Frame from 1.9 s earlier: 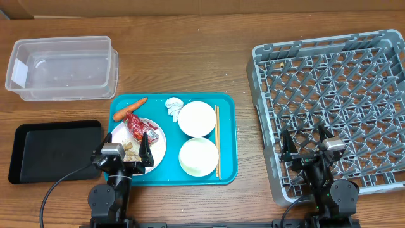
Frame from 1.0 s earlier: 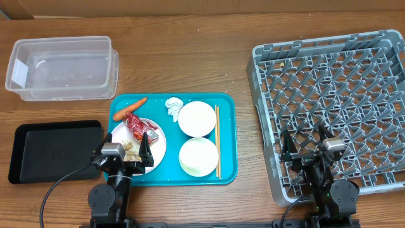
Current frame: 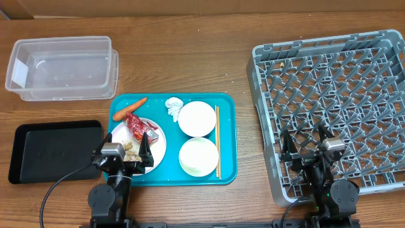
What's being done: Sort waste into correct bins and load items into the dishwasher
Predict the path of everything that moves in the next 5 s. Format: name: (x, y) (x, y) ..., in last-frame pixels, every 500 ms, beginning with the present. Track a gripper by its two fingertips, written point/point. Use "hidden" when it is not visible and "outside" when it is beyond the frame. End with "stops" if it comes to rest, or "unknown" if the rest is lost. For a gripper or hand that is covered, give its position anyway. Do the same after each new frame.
red foil wrapper: (140, 129) (140, 129) (140, 129) (140, 129) (140, 129) (141, 130) (143, 131) (137, 110) (106, 84) (88, 77) (87, 78)
robot's left gripper: (112, 134)/(145, 133) (112, 136)/(144, 135) (106, 141)/(141, 137) (106, 137)/(141, 130) (114, 140)/(144, 128) (120, 138)/(144, 126) (133, 129)/(135, 128) (130, 115)/(130, 115) (82, 63)/(82, 63) (74, 76)/(89, 65) (147, 88)/(169, 82)
robot's right gripper: (286, 132)/(319, 127) (283, 135)/(313, 130) (291, 130)/(324, 129) (288, 126)/(322, 129) (292, 126)/(326, 130) stops

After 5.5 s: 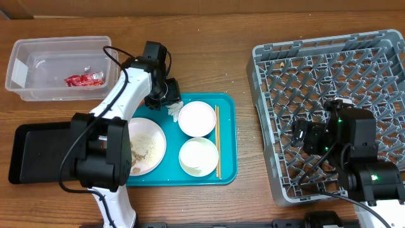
crumpled white napkin: (174, 108) (174, 108) (174, 108) (174, 108) (174, 109) (172, 107) (163, 97) (155, 87) (117, 77) hidden (90, 61)
robot's left gripper: (165, 104)/(178, 100) (171, 106)/(171, 106) (160, 99)/(174, 94) (167, 107)/(181, 102) (165, 111)/(179, 106) (167, 109)/(178, 105) (172, 106)/(173, 105) (164, 104)/(164, 104) (89, 63)/(90, 62) (88, 75)/(99, 67) (145, 102)/(159, 99)

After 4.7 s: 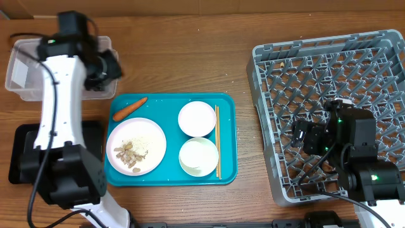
white cup: (198, 156) (198, 156) (198, 156) (198, 156) (200, 148) (212, 106) (223, 98) (233, 99) (243, 101) (249, 100) (250, 97)
robot's left gripper: (113, 82)/(124, 76) (144, 113)/(158, 110) (171, 141)/(187, 143) (177, 154)/(188, 155) (181, 149)/(181, 149) (197, 104)/(197, 104) (209, 103)/(210, 103) (230, 105)/(230, 105) (236, 106)/(236, 106) (235, 106)/(237, 105) (208, 108)/(214, 105)
robot's right gripper: (293, 127)/(327, 131) (288, 128)/(321, 131) (287, 128)/(321, 131) (287, 128)/(321, 131) (288, 129)/(321, 132) (272, 112)/(301, 112) (245, 117)/(252, 106) (246, 118)/(247, 103) (246, 116)/(247, 103) (246, 115)/(247, 103) (246, 106)/(253, 100)

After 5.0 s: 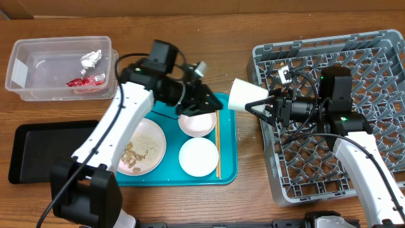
white cup: (248, 97) (301, 108) (387, 141) (387, 150) stops
pale pink bowl: (197, 118) (197, 118) (197, 118) (197, 118) (197, 118) (197, 118) (197, 118) (197, 118) (196, 118) (221, 92) (274, 44)
robot's left gripper: (212, 108)/(218, 105) (140, 117)/(148, 112) (124, 120)/(132, 116) (124, 120)/(132, 116) (122, 121)/(134, 116) (119, 123)/(137, 114) stops
robot's right gripper: (246, 107)/(252, 100) (305, 98)/(321, 104) (388, 135)/outside (385, 139)/(404, 163) (361, 117)/(380, 138) (255, 99)/(277, 97) (212, 116)/(227, 113) (215, 117)/(221, 117) (216, 119)/(217, 119) (232, 89)/(232, 89) (364, 44)/(364, 44)

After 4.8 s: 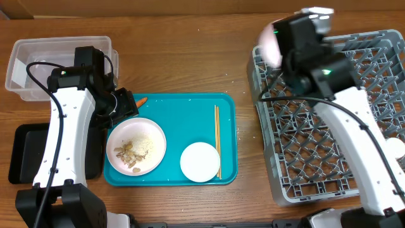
pale pink bowl: (274, 44) hidden hidden (344, 61) (333, 81) stops
white bowl: (200, 162) (200, 162) (200, 162) (200, 162) (200, 162) (200, 162) (201, 162) (201, 162) (248, 119) (296, 76) (320, 55)
robot's right gripper: (322, 50)/(322, 50) outside (393, 72)/(393, 72) (357, 84)/(359, 84) (328, 81)/(337, 82) (234, 116)/(247, 113) (217, 157)/(227, 154) (221, 163)/(225, 162) (220, 160)/(220, 160) (270, 94)/(270, 94) (354, 70)/(354, 70)

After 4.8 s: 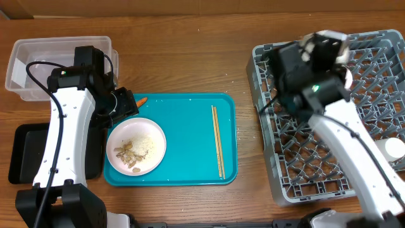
white bowl: (324, 51) (313, 62) (302, 74) (290, 80) stops
wooden chopstick: (216, 141) (216, 141) (216, 141) (216, 141) (216, 141) (216, 141) (216, 141) (213, 141) (216, 141) (218, 140) (260, 128)
robot's right gripper: (343, 70)/(343, 70) (332, 81)/(332, 81) (310, 94)/(312, 94) (283, 104)/(295, 105) (224, 113)/(238, 112) (210, 149)/(222, 147) (211, 154)/(222, 152) (210, 158)/(220, 155) (220, 152)/(221, 152) (222, 152)/(222, 151) (272, 125)/(272, 125)

